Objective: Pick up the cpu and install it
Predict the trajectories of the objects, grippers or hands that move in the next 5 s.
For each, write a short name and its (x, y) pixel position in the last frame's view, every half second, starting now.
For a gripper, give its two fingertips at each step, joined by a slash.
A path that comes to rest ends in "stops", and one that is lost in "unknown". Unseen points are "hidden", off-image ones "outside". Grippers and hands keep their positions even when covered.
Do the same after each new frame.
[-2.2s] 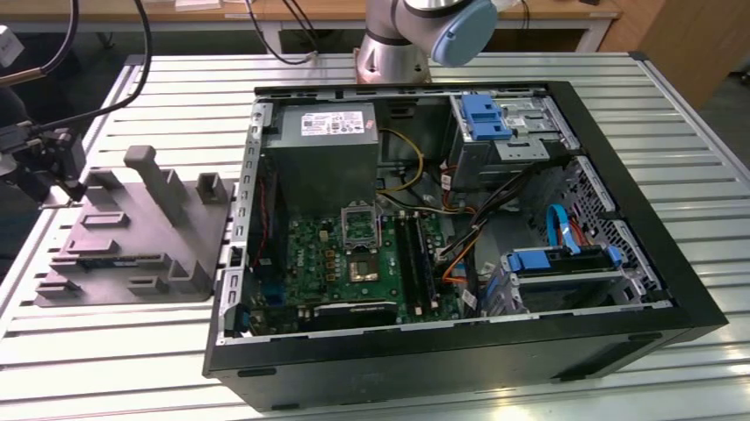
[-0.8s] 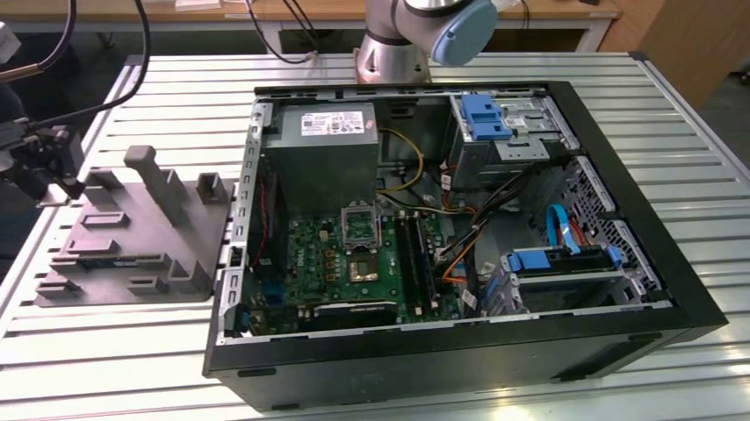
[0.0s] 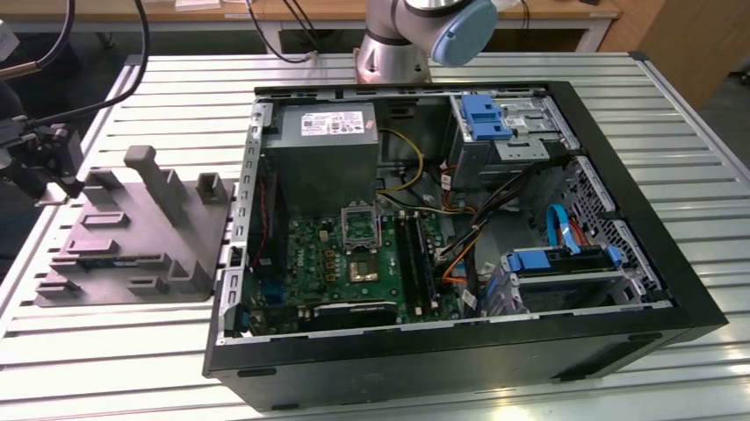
small square CPU chip: (52, 202) (51, 202) (50, 201) (49, 201) (47, 200) (46, 199) (44, 198) (42, 196) (40, 195) stops
gripper: (82, 204)/(51, 206) (81, 203)/(51, 205) (81, 203)/(50, 204) (80, 202)/(49, 204) (78, 201)/(47, 203) (78, 201)/(47, 202) (78, 201)/(47, 202) (78, 201)/(46, 202) (72, 197)/(41, 199) stops

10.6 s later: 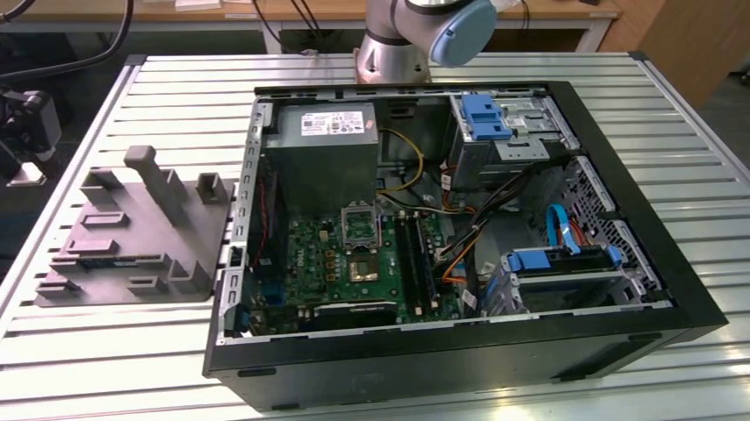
small square CPU chip: (25, 182) (24, 182) (23, 181) (22, 180) (20, 178) (18, 176) (16, 175) (13, 173) (11, 171) (8, 168) (5, 165)
gripper: (59, 185)/(26, 187) (58, 184)/(25, 186) (57, 183)/(24, 185) (56, 182)/(23, 184) (55, 181)/(21, 182) (52, 178)/(18, 180) (51, 177)/(16, 179) (49, 176)/(14, 178) (47, 174)/(12, 176) (44, 171)/(9, 173) (41, 168)/(5, 170)

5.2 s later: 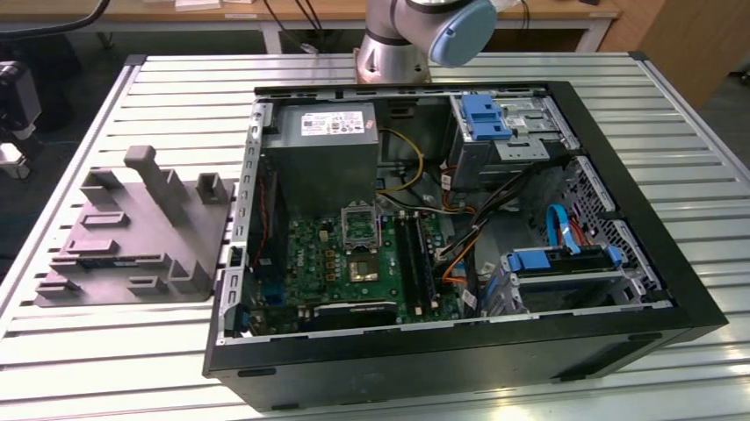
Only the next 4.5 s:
gripper: (39, 167)/(4, 168) (36, 164)/(1, 166) (33, 161)/outside (31, 159)/outside (28, 156)/outside (25, 152)/outside (21, 148)/outside stops

